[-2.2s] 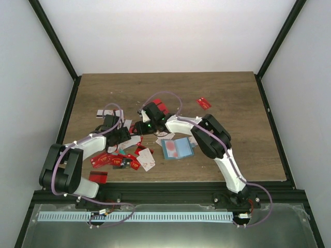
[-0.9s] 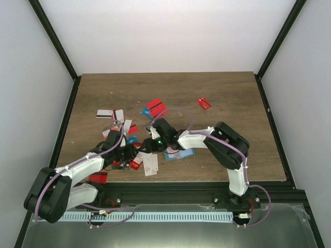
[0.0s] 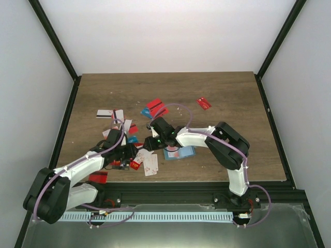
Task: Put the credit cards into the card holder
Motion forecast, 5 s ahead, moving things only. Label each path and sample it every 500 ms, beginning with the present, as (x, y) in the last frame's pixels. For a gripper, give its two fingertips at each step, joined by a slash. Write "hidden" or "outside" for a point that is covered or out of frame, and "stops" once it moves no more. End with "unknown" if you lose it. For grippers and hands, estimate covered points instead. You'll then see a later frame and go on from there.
white card with black stripe: (139, 148) (139, 148) (139, 148) (141, 147) (142, 147) (142, 146) (142, 146) (142, 145) (142, 145) (141, 143) (145, 135)
robot's left gripper: (133, 152)/(138, 150) (133, 149)/(139, 148) (134, 151)/(139, 149) (139, 151)/(144, 150) (136, 149)/(144, 148) (136, 151)/(145, 150) (135, 152)/(144, 150) (137, 151)/(144, 150) (138, 150)/(141, 149) (141, 146)/(141, 146) (140, 137)/(140, 137)
robot's right gripper: (144, 147)/(150, 146) (144, 147)/(151, 145) (143, 147)/(149, 145) (145, 149)/(151, 147) (145, 148)/(151, 146) (145, 148)/(151, 146) (145, 147)/(151, 146) (145, 147)/(151, 145) (145, 147)/(151, 145) (145, 146)/(151, 145) (152, 130)/(162, 129)

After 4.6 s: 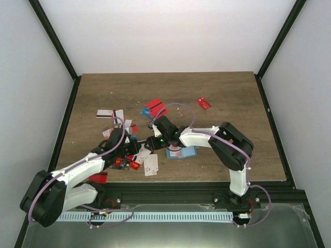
white card with black stripe: (141, 142) (146, 133) (159, 122) (165, 123) (169, 123) (170, 123) (168, 134) (165, 145) (165, 146) (166, 142) (168, 140)
robot's left gripper: (141, 145)/(141, 145) (142, 134)/(142, 134) (154, 123)/(154, 123) (161, 125)/(161, 125) (163, 127)/(163, 127) (155, 122)/(164, 125) (155, 134)/(161, 139) (159, 142)/(162, 146) (162, 145)/(163, 147) (165, 144)/(165, 144) (167, 141)/(167, 141)
robot's right gripper: (145, 146)/(152, 144) (158, 131)/(167, 131) (173, 130)/(176, 133) (172, 125)/(173, 128) (173, 123)/(173, 124) (172, 117)/(172, 117) (169, 137)/(169, 137) (167, 144)/(167, 144) (167, 143)/(167, 143) (168, 139)/(168, 137) (185, 127)/(192, 127)

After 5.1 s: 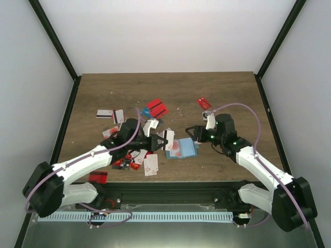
white card with black stripe: (168, 140) (174, 145) (173, 149) (173, 150) (174, 149) (175, 148) (176, 146) (177, 145) (177, 144) (179, 144) (180, 143)
robot's left gripper: (168, 142)/(168, 142) (174, 146)/(174, 146) (173, 151)/(173, 151) (173, 150)/(173, 150) (174, 151)/(174, 151) (175, 150)/(175, 150) (176, 148)/(176, 148) (176, 145)/(176, 145) (177, 144)/(177, 144) (179, 144)/(179, 144) (178, 144)/(182, 144)
robot's right gripper: (186, 130)/(194, 129) (190, 141)/(197, 142) (191, 144)/(197, 145) (191, 146)/(200, 147) (195, 148)/(197, 148) (195, 149)/(195, 149) stops

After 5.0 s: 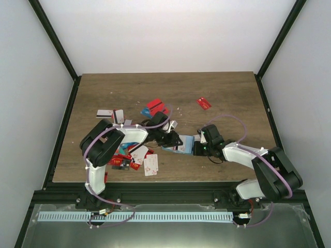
robot's left gripper: (178, 144)/(182, 144) (171, 142)/(179, 142) (171, 141)/(177, 142) (174, 141)/(181, 143) (177, 143)/(184, 145) (175, 140)/(182, 141) (177, 139)/(177, 139) (178, 142)/(178, 142) (177, 144)/(177, 144) (178, 144)/(178, 144) (175, 142)/(175, 142)
robot's right gripper: (193, 149)/(193, 149) (192, 149)/(192, 149) (191, 148)/(191, 148) (190, 148)/(190, 148) (190, 148)/(191, 148) (191, 146)/(195, 147) (185, 141)/(190, 141) (183, 143)/(189, 144) (183, 143)/(189, 144) (182, 142)/(187, 143) (178, 140)/(182, 141)

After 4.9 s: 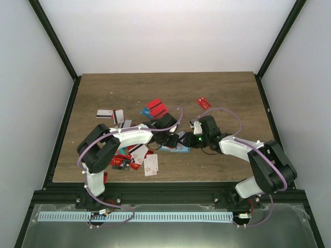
white card with black stripe: (180, 140) (172, 140) (167, 142) hidden hidden hidden hidden hidden hidden hidden hidden
robot's left gripper: (176, 143)/(176, 143) (164, 137)/(164, 137) (146, 140)/(146, 140) (141, 142)/(142, 142) (136, 145)/(139, 145) (134, 153)/(142, 152) (132, 148)/(135, 147) (128, 148)/(132, 147) (125, 148)/(129, 147) (126, 150)/(132, 148) (128, 150)/(134, 148)
robot's right gripper: (178, 141)/(182, 142) (171, 138)/(175, 138) (160, 136)/(164, 136) (155, 137)/(158, 137) (152, 136)/(154, 136) (148, 133)/(151, 132) (149, 143)/(153, 142) (143, 141)/(146, 140) (140, 144)/(142, 144) stops

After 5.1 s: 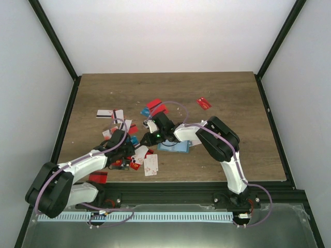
robot's left gripper: (128, 150)/(134, 148) (129, 151)/(136, 149) (128, 152)/(136, 150) (130, 152)/(138, 149) (131, 152)/(139, 149) (133, 151)/(140, 148) (136, 152)/(141, 150) (136, 154)/(143, 151) (137, 157)/(144, 154) (133, 157)/(141, 154) (142, 158)/(151, 158)
robot's right gripper: (141, 143)/(142, 143) (141, 143)/(142, 143) (141, 143)/(142, 143) (142, 143)/(142, 143) (142, 143)/(142, 143) (142, 143)/(142, 143) (143, 144)/(143, 144) (144, 144)/(144, 144) (143, 144)/(143, 144) (144, 147)/(145, 147) (156, 159)/(160, 158)

